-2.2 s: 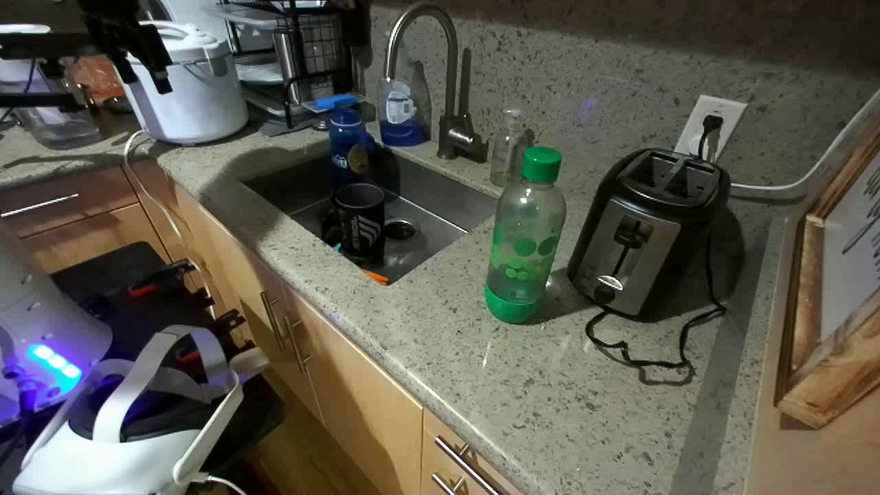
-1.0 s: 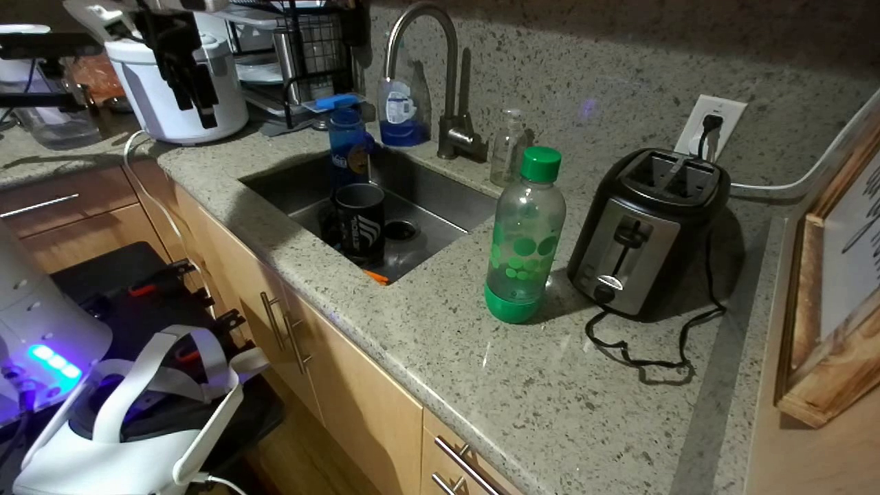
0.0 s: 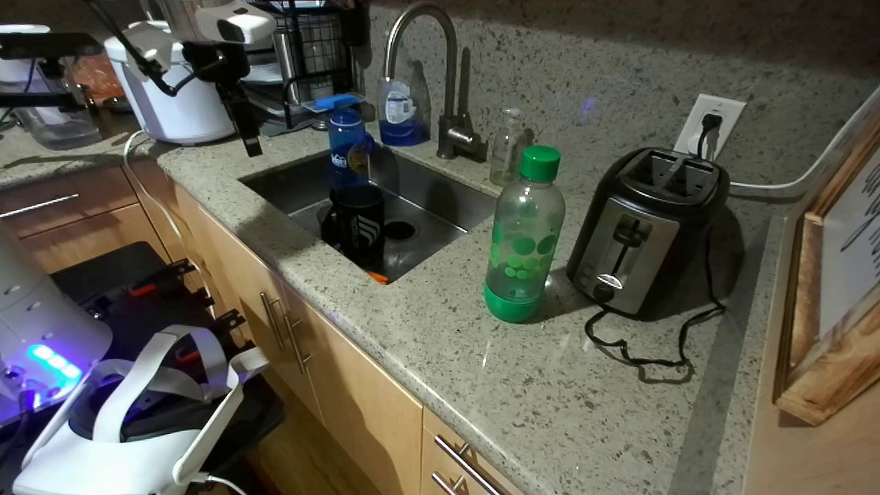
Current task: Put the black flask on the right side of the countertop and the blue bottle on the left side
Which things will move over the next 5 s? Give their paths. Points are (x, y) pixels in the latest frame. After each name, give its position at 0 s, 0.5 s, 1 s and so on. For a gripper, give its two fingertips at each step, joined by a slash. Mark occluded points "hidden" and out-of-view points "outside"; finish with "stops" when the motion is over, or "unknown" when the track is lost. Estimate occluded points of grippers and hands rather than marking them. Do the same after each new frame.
black flask with white logo: (359, 226) (359, 226) (359, 226) (359, 226) (359, 226) (359, 226) (359, 226) (359, 227) (362, 218) (366, 207) (365, 189)
gripper: (257, 154)/(243, 131) (266, 164)/(254, 140) (292, 190)/(285, 165) (320, 215)/(317, 188) (350, 211)/(346, 185) (364, 210)/(361, 188) (367, 221)/(362, 201) (367, 231)/(361, 213) (368, 227)/(365, 218) (372, 190)/(371, 188) (366, 166)/(366, 164)

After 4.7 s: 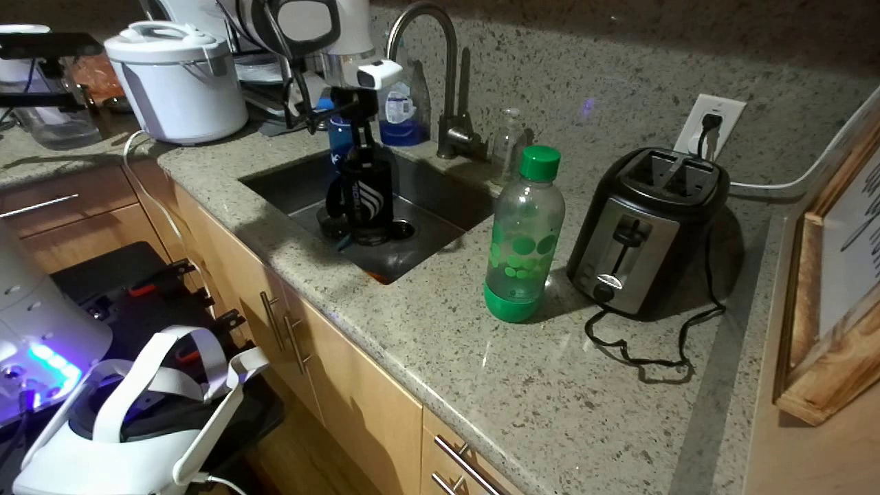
black flask with white logo: (366, 201) (366, 183) (384, 161) (396, 147) (409, 148) (420, 168) (431, 176) (440, 179) (448, 181) (463, 182) (481, 185)
gripper: (370, 177)/(369, 176) (368, 161)/(368, 160) (381, 135)/(381, 133) (389, 116)/(390, 114) (398, 113)/(399, 111) (402, 136)/(404, 133) (417, 151)/(419, 148) (417, 148)/(419, 145) (424, 154)/(426, 151) (447, 155)/(449, 152) (471, 157)/(473, 155)

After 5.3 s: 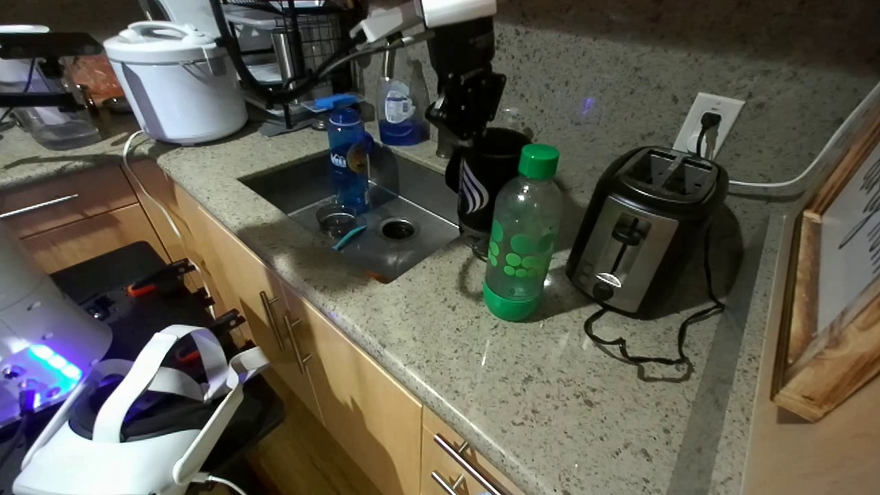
black flask with white logo: (490, 187) (494, 198) (498, 209) (500, 216) stops
gripper: (475, 159)/(477, 158) (482, 181)/(485, 180) (491, 188)/(494, 186) (490, 188)/(502, 180) (484, 176)/(519, 153) (458, 131)/(493, 104) (424, 141)/(451, 118) (362, 169)/(379, 149) (350, 174)/(365, 154) (353, 172)/(368, 153) (357, 156)/(365, 141)

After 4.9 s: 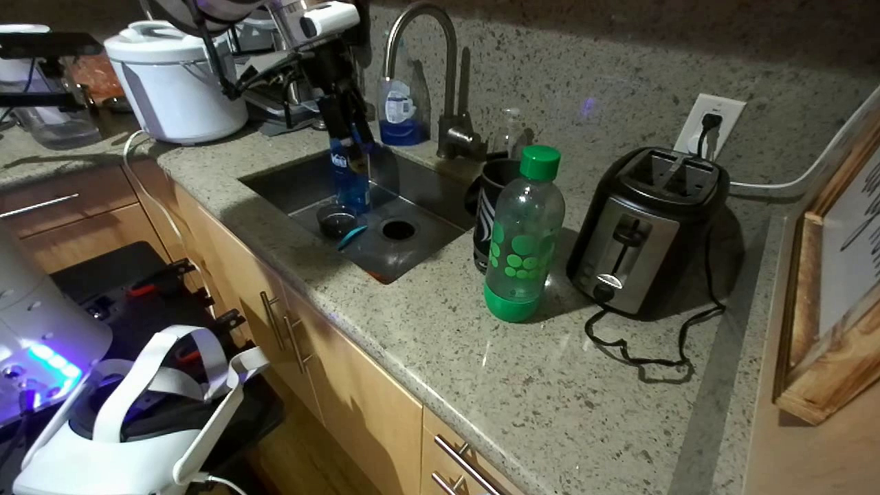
gripper: (358, 158)/(368, 142) (350, 157)/(353, 144) (334, 142)/(332, 131) (333, 110)/(328, 95) (331, 108)/(324, 92) (331, 111)/(325, 95) (334, 118)/(328, 102) (337, 128)/(331, 112) (342, 110)/(335, 94) (348, 113)/(341, 97) (351, 127)/(344, 112)

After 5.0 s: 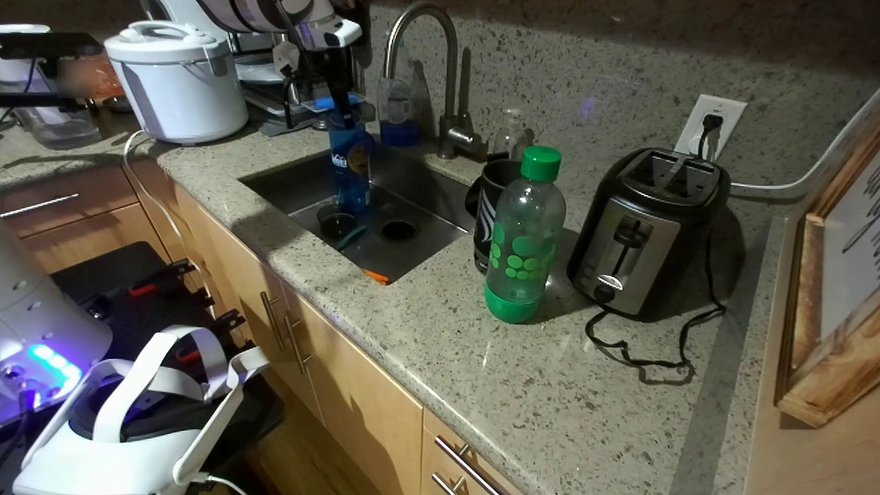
blue water bottle: (351, 162) (351, 162) (354, 158) (358, 154) (348, 134) (319, 94) (303, 89) (290, 93) (277, 96) stops
gripper: (351, 127)/(344, 112) (352, 143)/(346, 130) (356, 144)/(354, 139) (355, 141)/(354, 138) (342, 120)/(341, 118) (312, 74)/(311, 72) (286, 51)/(285, 49) (275, 72)/(274, 70) (272, 68)/(270, 67) (265, 65)/(264, 64) (273, 66)/(272, 65)

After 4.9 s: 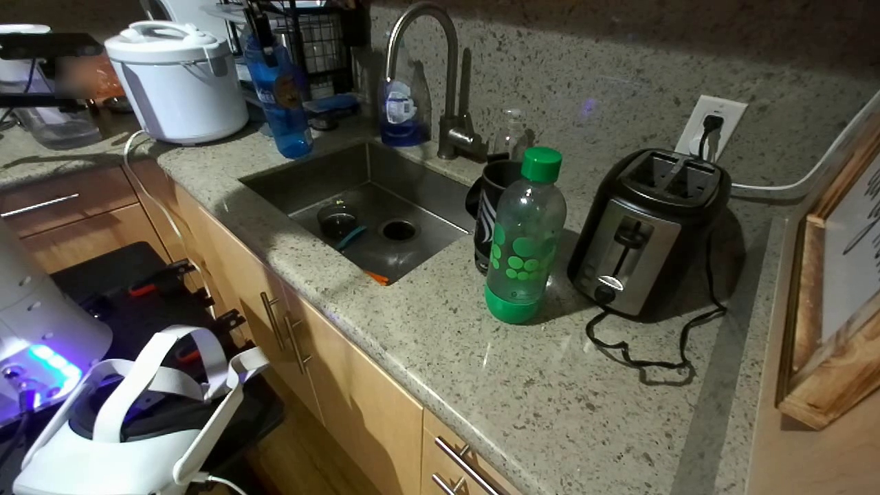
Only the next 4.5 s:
gripper: (273, 66)/(272, 65) (268, 64)/(266, 63) (267, 66)/(266, 65) (269, 66)/(268, 66) (269, 66)/(268, 66) (272, 66)/(265, 62) (272, 65)/(265, 61) (273, 44)/(265, 40) (273, 25)/(262, 18) (250, 7)/(237, 1)

